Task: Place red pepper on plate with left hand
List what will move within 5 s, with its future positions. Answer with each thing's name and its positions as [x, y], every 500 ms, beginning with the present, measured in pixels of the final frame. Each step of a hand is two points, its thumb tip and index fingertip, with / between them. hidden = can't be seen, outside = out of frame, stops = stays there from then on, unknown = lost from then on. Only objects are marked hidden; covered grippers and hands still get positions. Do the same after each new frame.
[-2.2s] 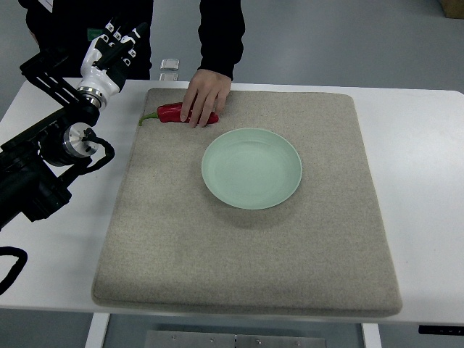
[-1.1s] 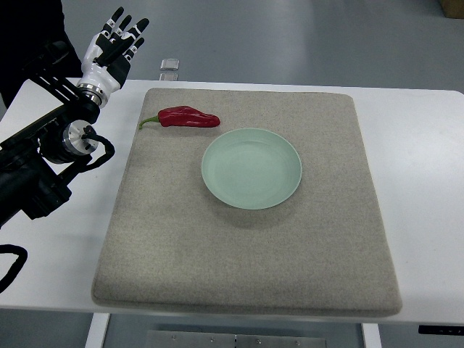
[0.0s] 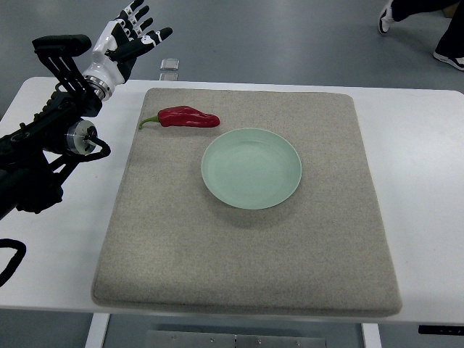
left robot hand: [171, 30]/[142, 0] [199, 77]/[189, 26] [203, 96]/[210, 45] [186, 108]/[204, 68] [183, 123]/[204, 87] [180, 126]/[198, 96] [180, 126]/[196, 102] [181, 128]/[196, 104] [181, 129]/[196, 106] [184, 133]/[199, 112] [186, 132]/[199, 114]

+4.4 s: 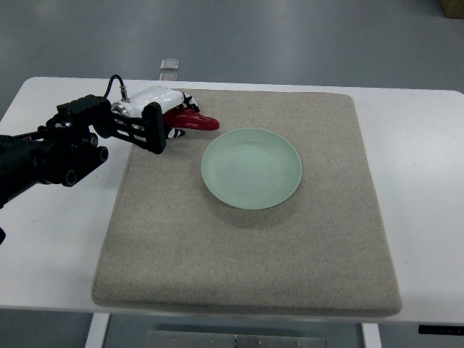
red pepper: [184, 120] [184, 120] [184, 120] [187, 118] [201, 109] [236, 128] [257, 141] [255, 145] [255, 149] stops
left robot hand: [184, 133]/[199, 112] [186, 132]/[199, 113] [187, 131]/[199, 115] [190, 128]/[201, 111] [205, 119]/[215, 102] [239, 139]/[253, 124] [259, 153]/[276, 139] [257, 158]/[274, 144] [256, 161]/[279, 137] [254, 147]/[277, 105] [243, 71]/[229, 9]

